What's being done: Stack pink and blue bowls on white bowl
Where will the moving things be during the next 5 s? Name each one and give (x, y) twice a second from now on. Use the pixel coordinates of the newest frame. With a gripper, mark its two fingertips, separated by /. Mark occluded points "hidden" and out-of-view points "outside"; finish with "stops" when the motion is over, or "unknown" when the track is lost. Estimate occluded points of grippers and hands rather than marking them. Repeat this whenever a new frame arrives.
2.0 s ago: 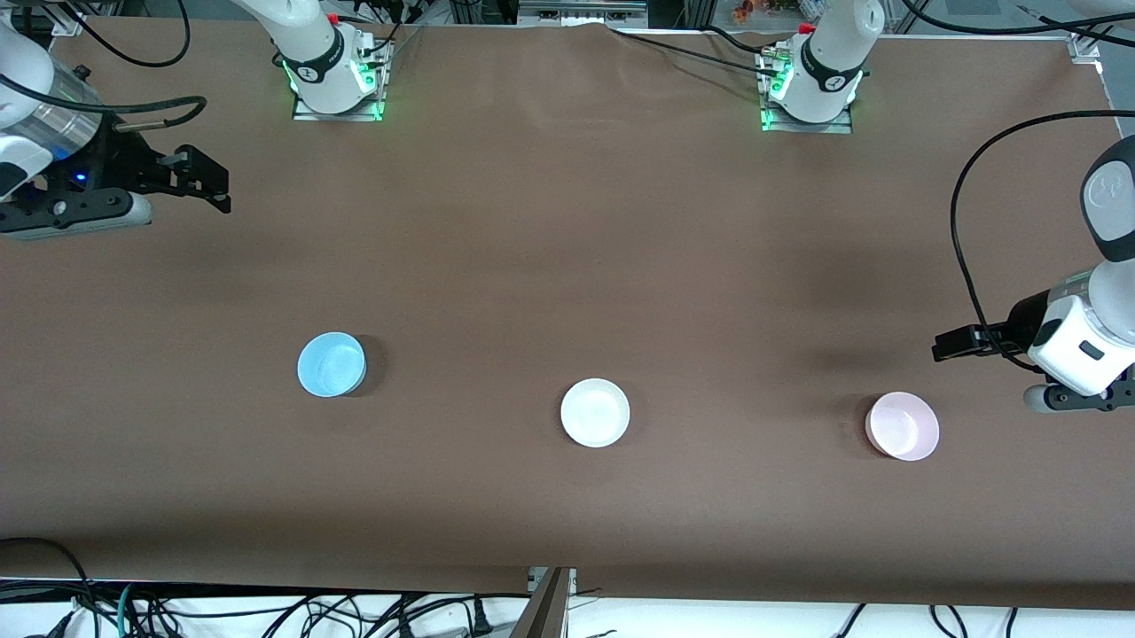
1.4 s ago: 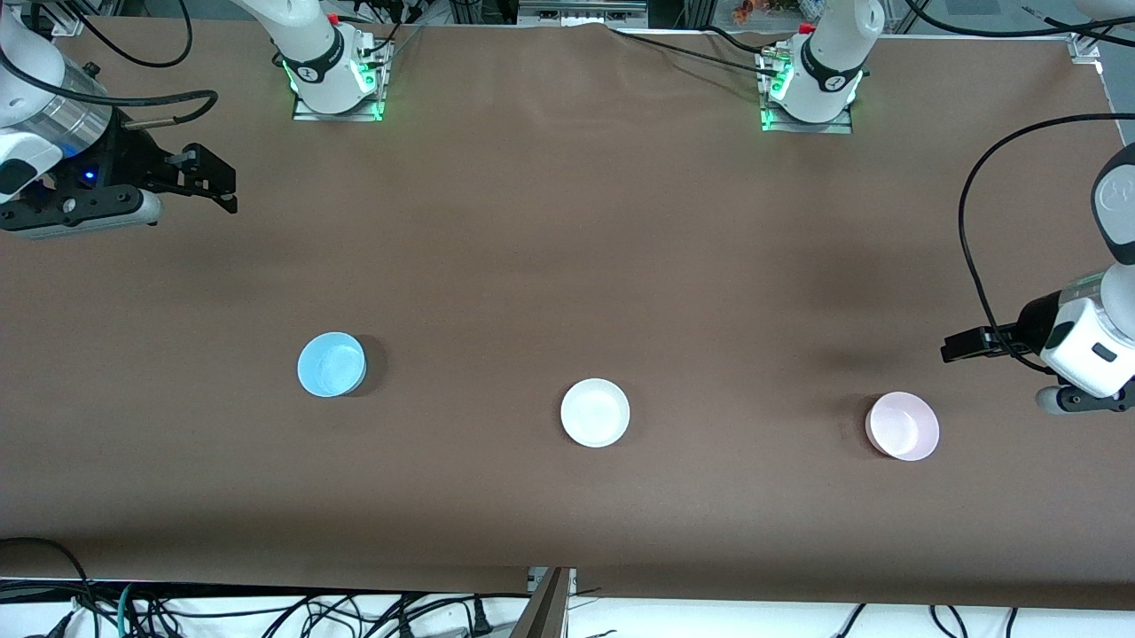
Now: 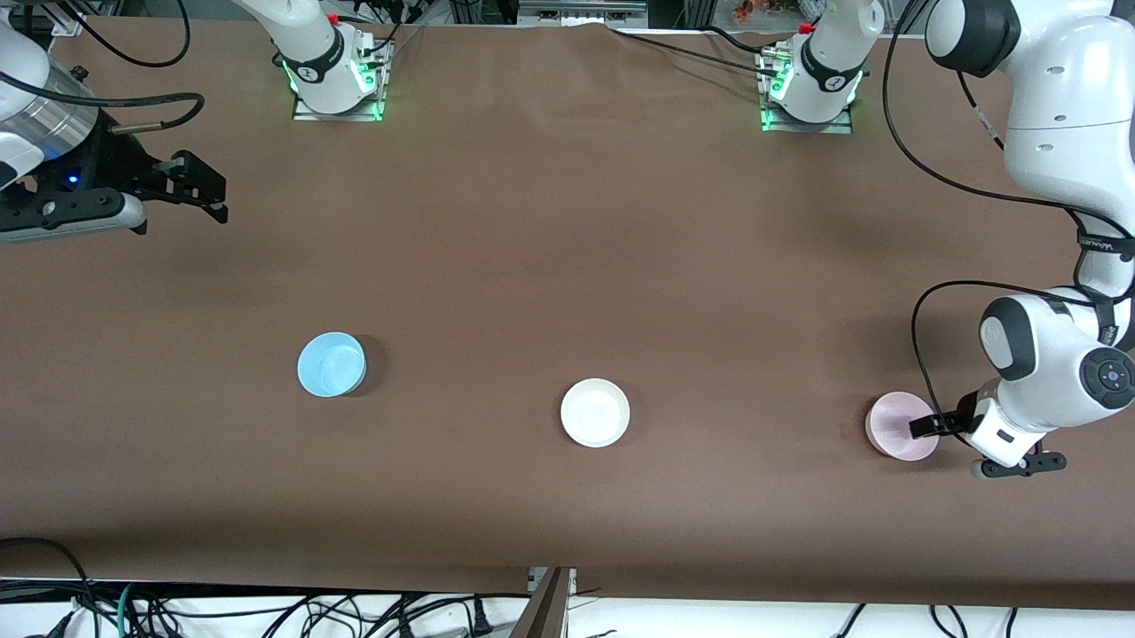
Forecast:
pink bowl: (903, 425) (903, 425) (901, 425) (897, 431) (845, 423) (760, 404) (676, 385) (634, 397) (622, 425) (606, 425) (599, 411)
robot's left gripper: (914, 433)/(962, 427) (911, 432)/(956, 426) (915, 431)/(935, 428) (922, 432)/(925, 432) (875, 420)/(877, 419) (787, 394)/(788, 393) (692, 364)/(694, 362) (646, 371)/(647, 370) (629, 400)/(630, 398) (614, 400)/(615, 398) (621, 390)/(622, 389)
robot's right gripper: (147, 228)/(221, 218) (144, 243)/(219, 233) (150, 240)/(224, 230) (158, 233)/(232, 222) (158, 233)/(232, 221) (159, 227)/(231, 216) (161, 228)/(233, 217) (163, 230)/(234, 219) (187, 246)/(255, 235) (226, 295)/(289, 284) (281, 354)/(334, 342)

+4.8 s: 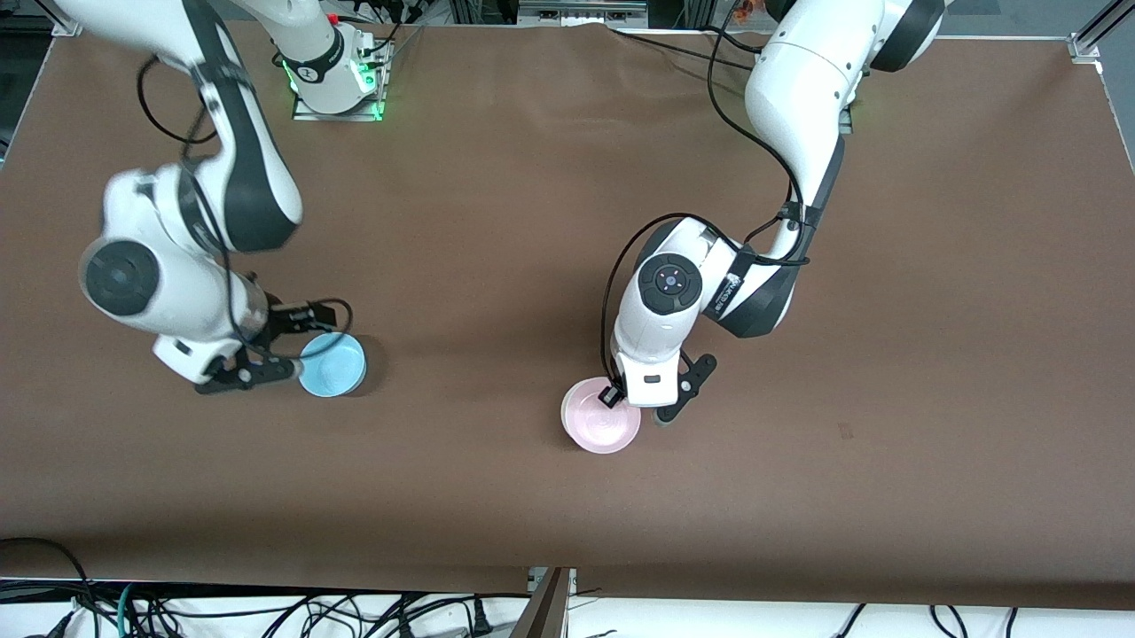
blue bowl: (332, 363) (332, 363) (332, 363) (332, 363) (332, 363) (334, 365) (347, 354) (368, 347) (385, 342) (393, 341) (446, 334)
robot's left gripper: (619, 393)/(621, 391) (619, 388)/(621, 387) (622, 394)/(624, 393) (626, 411)/(628, 410) (629, 415)/(630, 414) (625, 412)/(627, 411) (624, 408)/(626, 408) (626, 407)/(628, 407) (622, 412)/(639, 409) (625, 417)/(654, 413) (655, 419)/(685, 415)
robot's right gripper: (269, 339)/(325, 329) (270, 366)/(320, 353) (269, 377)/(307, 366) (289, 373)/(305, 369) (290, 372)/(302, 369) (298, 373)/(298, 373) (301, 360)/(302, 360) (335, 344)/(335, 344) (347, 341)/(347, 341) (347, 339)/(348, 339) (407, 326)/(408, 326)

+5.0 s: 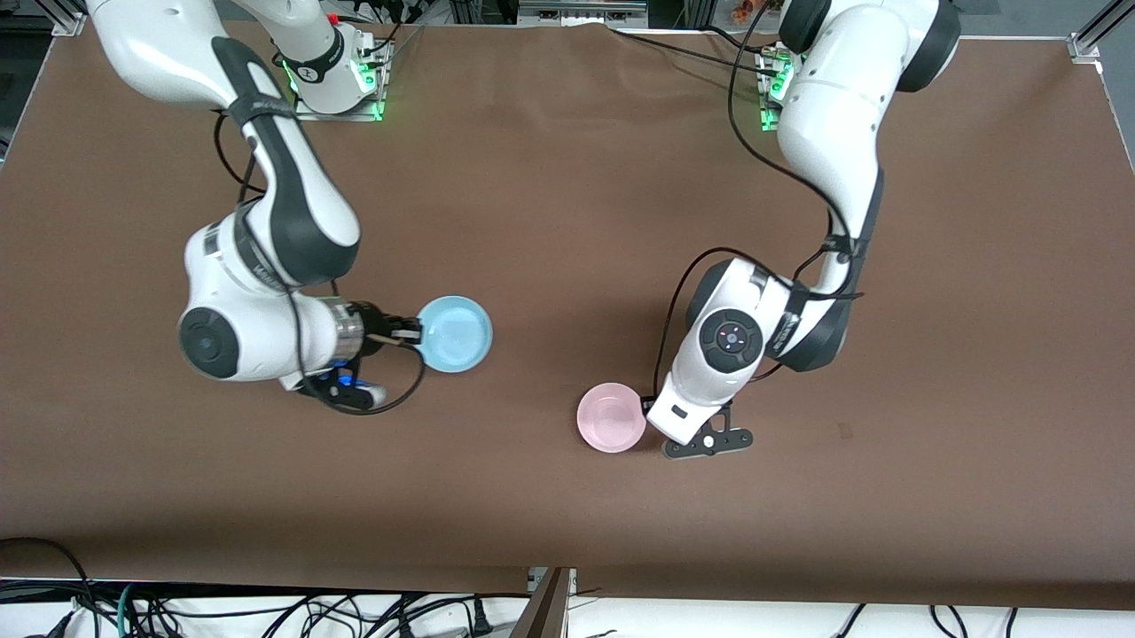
blue bowl: (452, 333) (540, 358) (593, 384) (614, 402) (613, 412) (614, 416) (613, 413) (606, 409) stops
robot's left gripper: (657, 417)/(687, 413) (717, 377)/(753, 374) (894, 334)/(938, 328) (949, 208)/(1006, 202) (953, 193)/(1010, 186) (902, 205)/(954, 201) (924, 197)/(979, 193) (920, 186)/(995, 181) stops
robot's right gripper: (413, 325)/(413, 325) (504, 339)/(505, 340) (588, 362)/(589, 362) (588, 378)/(589, 379) (586, 388)/(587, 389) (587, 398)/(588, 398) (588, 390)/(589, 390) (577, 390)/(578, 390) (576, 388)/(576, 388) (572, 373)/(583, 379) (512, 351)/(558, 370)

